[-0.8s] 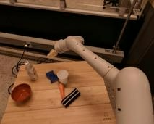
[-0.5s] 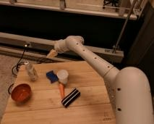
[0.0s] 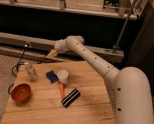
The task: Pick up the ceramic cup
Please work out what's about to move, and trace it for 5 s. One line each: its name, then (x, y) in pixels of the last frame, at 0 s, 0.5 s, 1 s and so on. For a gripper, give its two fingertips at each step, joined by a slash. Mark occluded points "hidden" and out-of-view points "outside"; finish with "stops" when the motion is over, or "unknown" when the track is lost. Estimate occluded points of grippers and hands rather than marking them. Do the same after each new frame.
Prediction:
white ceramic cup: (63, 77) (63, 77) (63, 77) (63, 77) (63, 77) (63, 77) (63, 77) (63, 77) (63, 77) (60, 76) (58, 76)
robot's right gripper: (48, 57)/(53, 43) (48, 57)/(53, 43) (48, 57)/(53, 43) (51, 59)/(54, 46) (53, 63)/(55, 49) (56, 66)/(56, 52) (57, 71)/(57, 57) (59, 74)/(59, 61) (61, 73)/(63, 60) (58, 76)/(58, 68) (54, 70)/(53, 69)

